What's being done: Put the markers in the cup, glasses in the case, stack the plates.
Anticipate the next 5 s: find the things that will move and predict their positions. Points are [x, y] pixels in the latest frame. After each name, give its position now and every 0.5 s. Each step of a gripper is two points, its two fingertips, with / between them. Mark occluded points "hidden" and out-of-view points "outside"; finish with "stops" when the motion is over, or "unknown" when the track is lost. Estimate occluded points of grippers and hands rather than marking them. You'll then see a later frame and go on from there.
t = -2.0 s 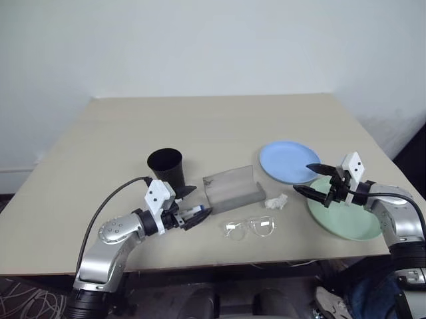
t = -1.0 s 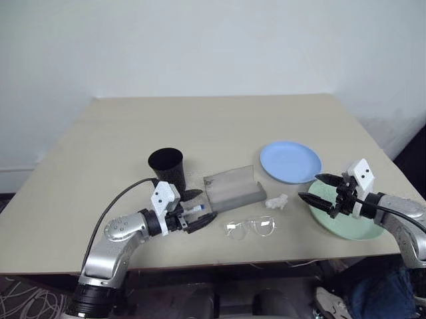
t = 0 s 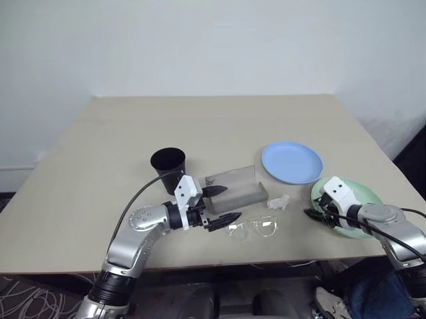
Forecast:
green plate: [348, 207] [349, 191] [351, 178] [343, 148] [298, 141] [294, 152] [290, 153] [289, 154] [288, 155] stops
crumpled white tissue: [277, 201] [277, 201] [277, 201] [277, 201] [277, 201] [277, 201] [277, 201] [278, 199] [279, 197] [281, 195] [288, 165]
right gripper: [315, 199]/[304, 211] [322, 189]/[314, 199] [323, 180]/[319, 185] [316, 159]/[312, 164] [287, 149]/[282, 158] [282, 148]/[273, 172] [282, 156]/[276, 180] [283, 171]/[279, 189] [283, 181]/[280, 192] [283, 190]/[282, 195] [292, 161]/[289, 166]

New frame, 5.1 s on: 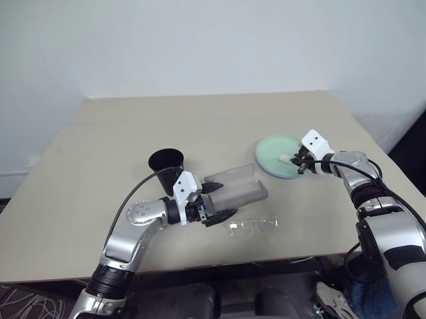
clear glasses: [250, 227] [250, 227] [250, 227] [250, 227] [250, 226] [250, 225] [252, 225] [251, 218] [242, 189] [234, 181] [236, 194]
left gripper: [224, 185]/[238, 210] [225, 180]/[238, 206] [239, 191]/[244, 220] [247, 201]/[248, 225] [249, 209]/[250, 225] [252, 217]/[253, 225] [254, 219]/[255, 225] [254, 211]/[254, 216] [245, 182]/[247, 187] [235, 178]/[236, 183] [236, 192]/[238, 197]
right gripper: [294, 156]/[290, 160] [294, 146]/[281, 162] [287, 157]/[278, 175] [285, 160]/[276, 178] [286, 161]/[276, 179] [286, 162]/[276, 180] [286, 161]/[275, 179] [287, 157]/[275, 175] [292, 149]/[278, 166] [290, 151]/[276, 167] [291, 154]/[277, 171]

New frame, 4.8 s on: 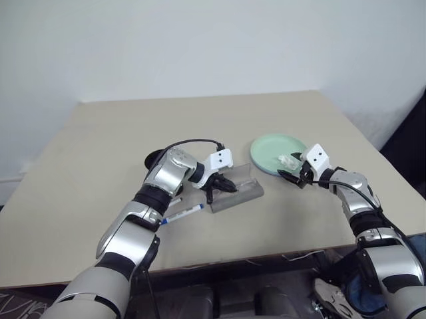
clear glasses: [235, 189] [238, 202] [238, 204] [238, 204] [238, 204] [238, 204] [238, 204] [238, 204] [238, 204] hidden hidden
gray glasses case: [234, 190] [237, 198] [238, 199] [238, 199] [238, 200] [239, 200] [240, 201] [240, 202] [240, 203] [241, 206] [242, 209]
left gripper: [236, 186]/[237, 191] [237, 201]/[238, 207] [238, 194]/[240, 208] [243, 160]/[246, 170] [240, 170]/[243, 177] [237, 180]/[239, 185] [235, 188]/[237, 192] [234, 183]/[236, 186] [234, 181]/[236, 185] [233, 194]/[235, 198] [230, 202]/[232, 206]
right gripper: [291, 154]/[277, 171] [290, 154]/[277, 170] [290, 154]/[276, 170] [288, 154]/[275, 170] [285, 155]/[273, 172] [282, 157]/[272, 175] [277, 161]/[267, 179] [275, 165]/[267, 183] [273, 171]/[268, 190] [268, 179]/[263, 198] [264, 182]/[260, 202]

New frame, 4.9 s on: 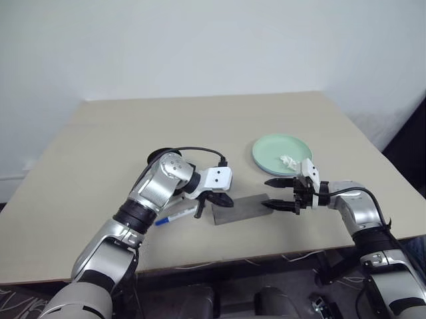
gray glasses case: [242, 209] [242, 209] [242, 209] [242, 209] [242, 209] [242, 209] [242, 209] [245, 209] [249, 209] [253, 209] [253, 209]
blue-capped marker: [180, 215] [180, 215] [180, 215] [180, 215] [180, 215] [180, 215] [180, 214] [182, 182] [184, 141] [186, 101] [173, 110]
left gripper: [232, 202]/[234, 206] [222, 200]/[224, 204] [200, 199]/[203, 209] [178, 202]/[182, 215] [171, 208]/[175, 221] [172, 211]/[176, 222] [174, 214]/[177, 219] [176, 184]/[180, 189] [179, 146]/[184, 151] [181, 109]/[188, 113] [170, 117]/[177, 120]
right gripper: [264, 183]/[261, 203] [262, 181]/[259, 201] [262, 180]/[258, 200] [261, 180]/[256, 200] [259, 180]/[254, 200] [259, 181]/[254, 201] [260, 182]/[254, 201] [259, 178]/[254, 197] [259, 172]/[253, 191] [258, 167]/[252, 185] [256, 153]/[250, 173]

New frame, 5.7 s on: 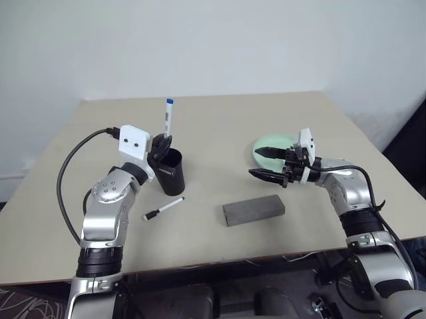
blue-capped marker: [168, 128] hidden hidden [170, 169] stops
left gripper: [165, 134]/[172, 136] [165, 134]/[178, 139] [166, 132]/[186, 141] [172, 184]/[186, 203] [154, 190]/[167, 206] [162, 193]/[171, 210] [161, 199]/[165, 205] [165, 210]/[168, 215] [182, 213]/[185, 219] [170, 204]/[176, 218] [158, 194]/[168, 214]

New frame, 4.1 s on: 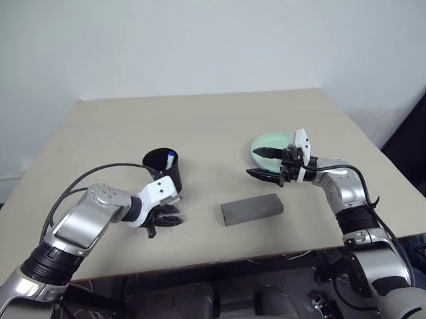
left gripper: [179, 211]/[182, 221] [168, 202]/[174, 217] [156, 192]/[166, 213] [158, 190]/[168, 211] [159, 191]/[168, 212] [159, 191]/[168, 213] [159, 188]/[169, 209] [155, 183]/[164, 206] [149, 192]/[158, 216] [150, 201]/[158, 222] [154, 203]/[162, 221]

